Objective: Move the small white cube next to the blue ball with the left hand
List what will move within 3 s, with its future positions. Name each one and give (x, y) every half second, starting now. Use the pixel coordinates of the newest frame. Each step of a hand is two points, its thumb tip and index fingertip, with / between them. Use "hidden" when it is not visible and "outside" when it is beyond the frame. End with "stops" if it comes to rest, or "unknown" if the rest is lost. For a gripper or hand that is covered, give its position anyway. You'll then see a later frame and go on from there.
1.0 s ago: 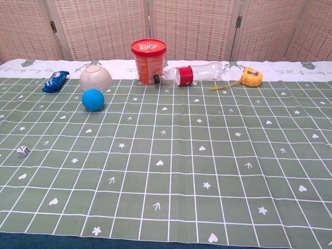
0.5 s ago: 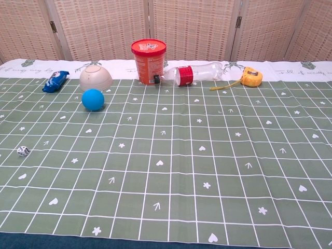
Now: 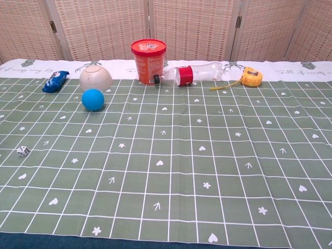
small white die: (23, 151) (23, 151) (23, 151) (24, 151) (26, 148) (34, 137) (89, 118)
left robot hand: outside (0, 139)/(11, 115) (12, 150)/(24, 132) (19, 153)/(26, 141) (23, 151)/(27, 144) (32, 141)/(35, 132) (32, 81)/(33, 31)

